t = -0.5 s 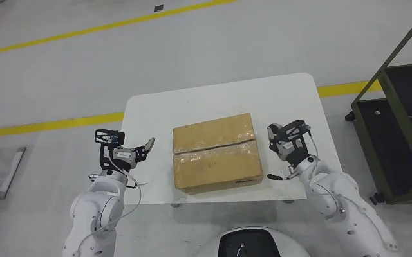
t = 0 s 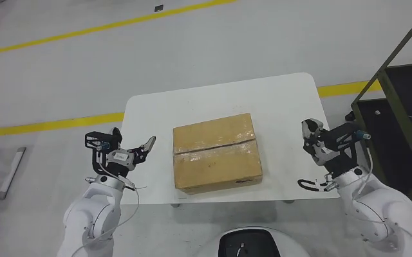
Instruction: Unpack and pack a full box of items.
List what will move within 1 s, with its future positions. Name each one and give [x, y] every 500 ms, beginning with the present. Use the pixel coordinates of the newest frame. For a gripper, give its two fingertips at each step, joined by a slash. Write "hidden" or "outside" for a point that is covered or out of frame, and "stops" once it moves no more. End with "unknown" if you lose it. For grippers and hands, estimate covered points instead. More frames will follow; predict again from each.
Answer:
robot's right gripper: [303, 121]/[304, 121] [288, 134]/[320, 119] [284, 139]/[328, 119]

